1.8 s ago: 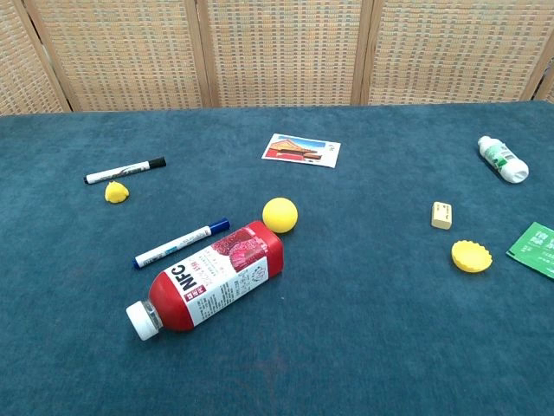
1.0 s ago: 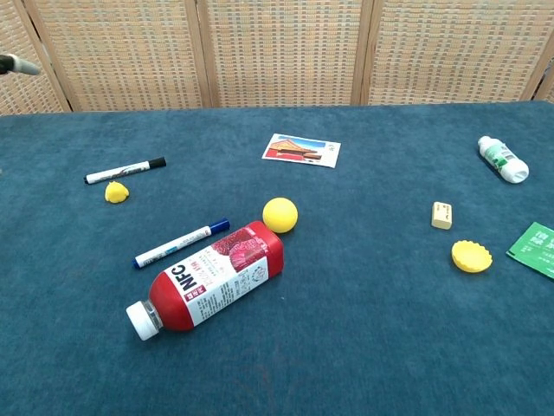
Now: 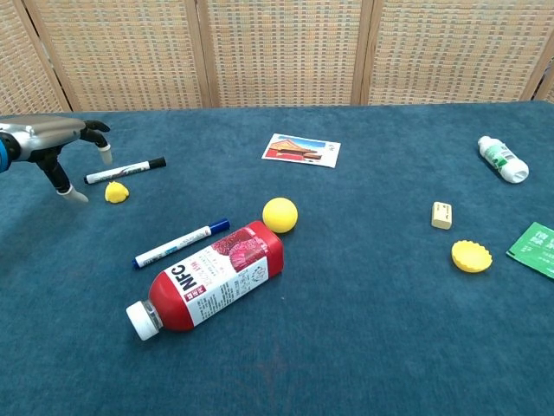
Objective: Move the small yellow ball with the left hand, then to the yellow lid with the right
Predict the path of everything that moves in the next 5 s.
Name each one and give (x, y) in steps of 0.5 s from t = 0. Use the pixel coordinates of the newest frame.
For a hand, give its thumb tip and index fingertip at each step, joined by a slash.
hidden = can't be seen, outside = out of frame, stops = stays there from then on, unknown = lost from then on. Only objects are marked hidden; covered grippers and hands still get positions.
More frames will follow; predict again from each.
small yellow ball-shaped toy: (117, 192) (117, 192) (115, 192) (119, 180) (196, 169) (293, 205) (353, 282) (351, 317) (346, 326) stops
left robot hand: (86, 200)/(109, 162) (106, 198)/(120, 171) (109, 200)/(117, 181) (114, 188)/(120, 170) (186, 180)/(201, 157) (278, 216)/(302, 192) (336, 291)/(363, 271) (336, 324)/(362, 307) (326, 325)/(419, 270) (209, 188)/(287, 93) outside

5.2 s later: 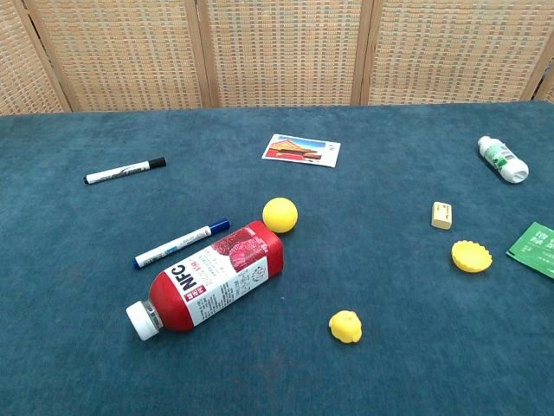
small yellow ball-shaped toy: (345, 327) (345, 327) (345, 327) (345, 327) (345, 326) (343, 323) (344, 322) (358, 301) (406, 234) (443, 235) (458, 244)
right robot hand: outside (500, 302)/(403, 231) (399, 315)/(336, 272) (366, 331)/(311, 293) (359, 336)/(310, 304) (356, 340)/(311, 310) (360, 337)/(323, 312) (370, 314)/(341, 292) (418, 249)/(391, 225) (454, 249)/(429, 226) (470, 257)/(444, 234)

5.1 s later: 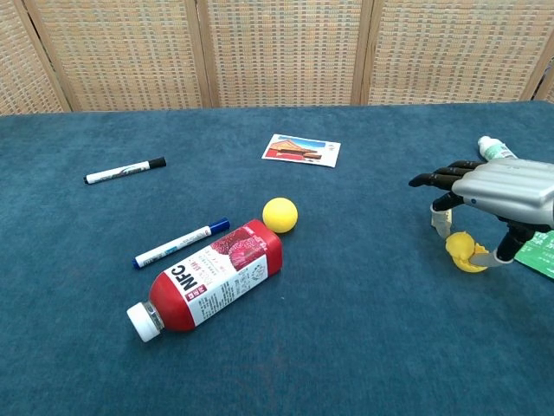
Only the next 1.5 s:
small yellow ball-shaped toy: (461, 246) (470, 248) stops
right robot hand: (472, 259)/(446, 237) (482, 261)/(456, 237) (481, 251)/(437, 219) (552, 204)/(495, 143)

